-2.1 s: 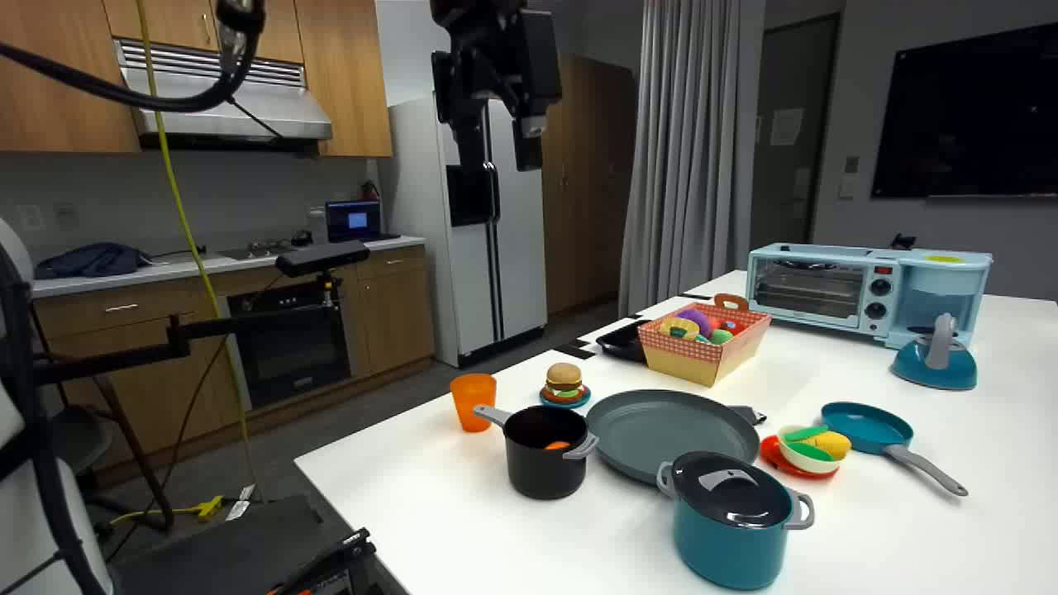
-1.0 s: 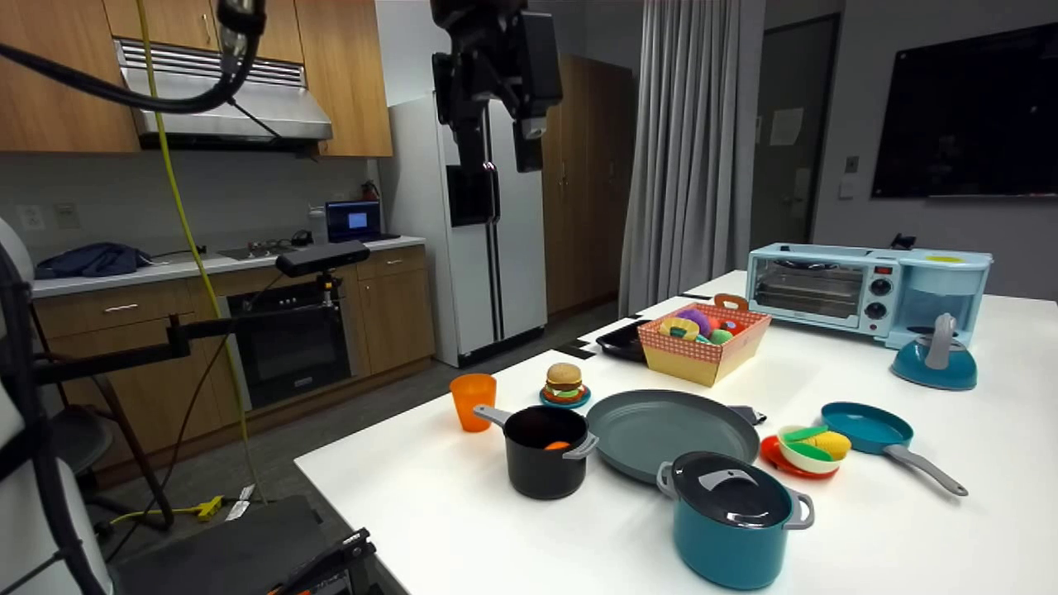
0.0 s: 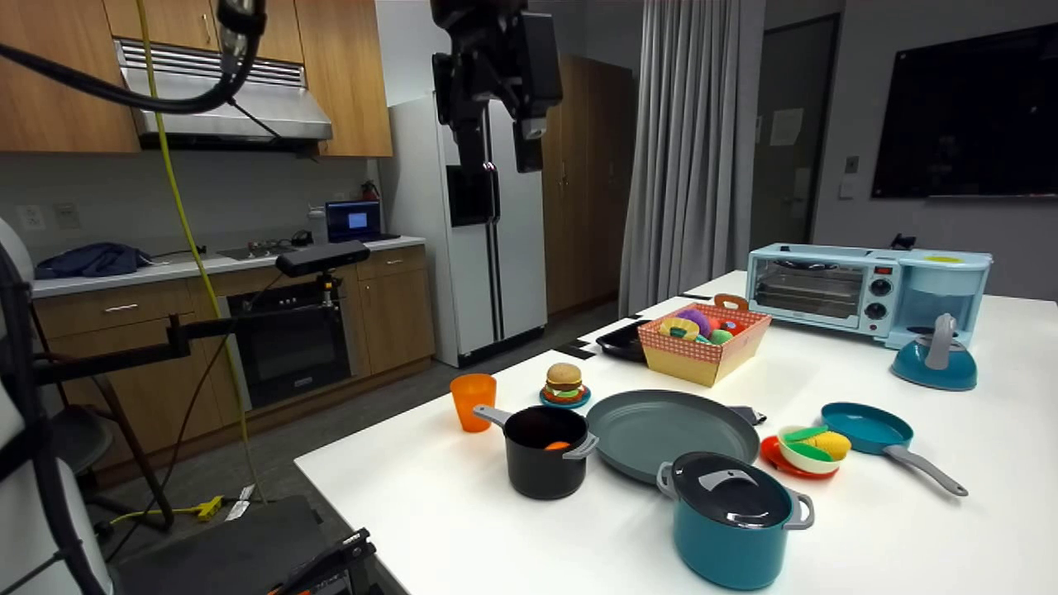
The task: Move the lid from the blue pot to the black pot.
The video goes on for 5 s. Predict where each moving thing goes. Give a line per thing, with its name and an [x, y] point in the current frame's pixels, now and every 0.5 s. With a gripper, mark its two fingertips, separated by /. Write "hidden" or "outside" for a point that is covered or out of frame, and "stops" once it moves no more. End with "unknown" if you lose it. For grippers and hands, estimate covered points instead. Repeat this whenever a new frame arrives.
gripper: [531, 169]/[478, 172] [531, 169]/[478, 172] [531, 169]/[478, 172] [531, 170]/[478, 172] [526, 211]/[474, 208] [540, 297]/[489, 282] [592, 387]/[537, 359] [655, 443]/[592, 411] [701, 428]/[634, 400] [715, 425]/[648, 398] [704, 442]/[640, 411]

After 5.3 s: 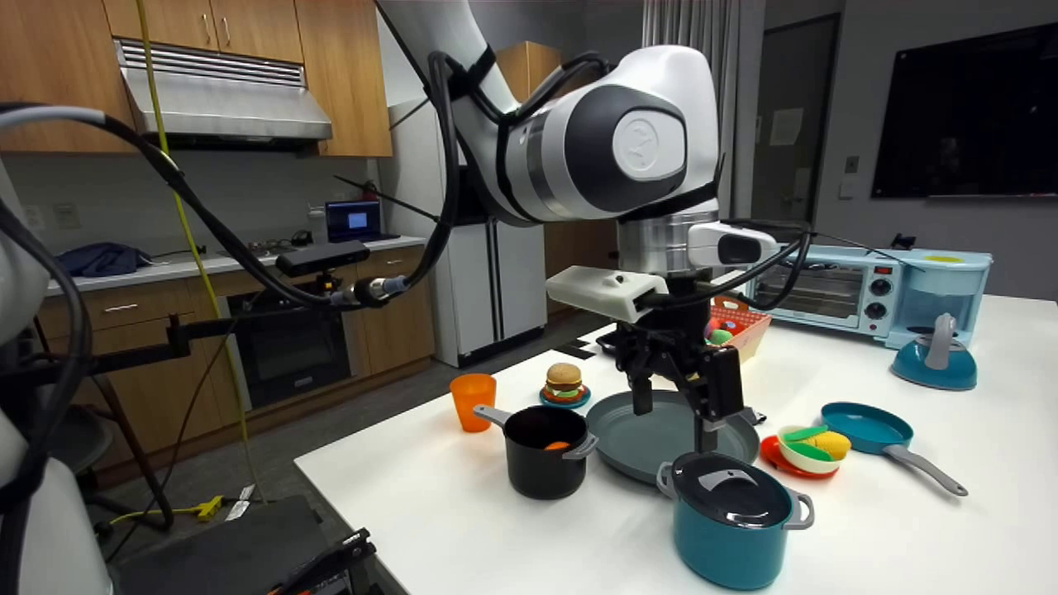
glass pot lid: [729, 489] [729, 489] [729, 489] [730, 490] [715, 471] [687, 434] [658, 397] [602, 388] [529, 399] [512, 411] [533, 425]
gripper: [704, 449]/[646, 415] [730, 454]/[674, 418] [748, 481]/[691, 441] [757, 494]/[713, 463] [759, 486]/[748, 478] [756, 478]/[746, 471] [709, 388]/[700, 384] [608, 389]/[600, 385] [528, 400]/[521, 396] [534, 393]/[526, 390] [553, 412]/[544, 409]

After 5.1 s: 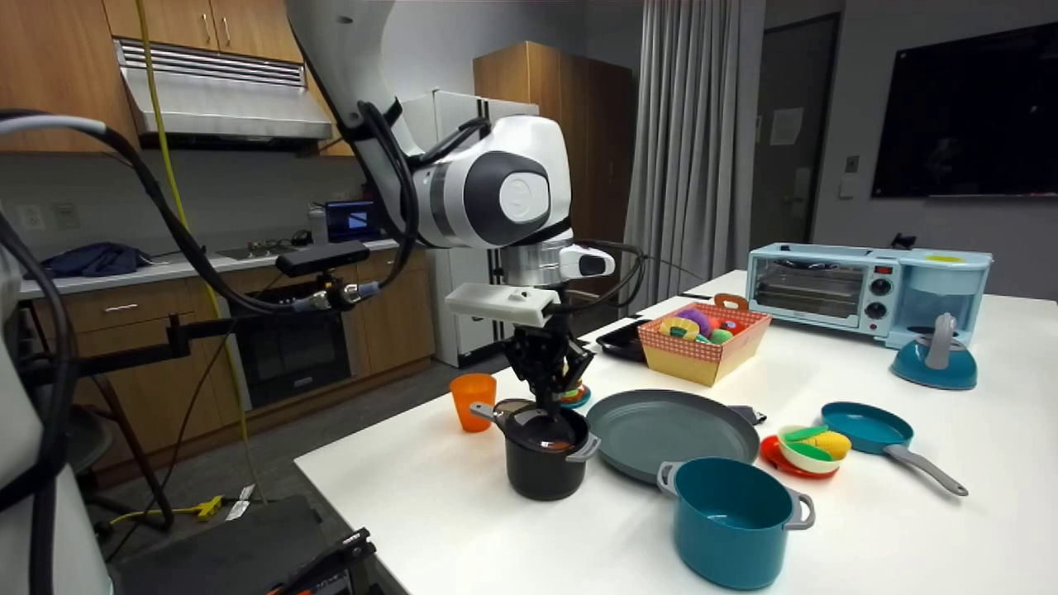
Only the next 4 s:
gripper: [554, 413]/[545, 411] [558, 406]/[550, 404] [563, 401]/[551, 398] [578, 402]/[536, 391] [580, 401]/[528, 386] [570, 371]/[515, 355] [585, 303]/[524, 292] [590, 281]/[525, 268] [587, 286]/[523, 273]

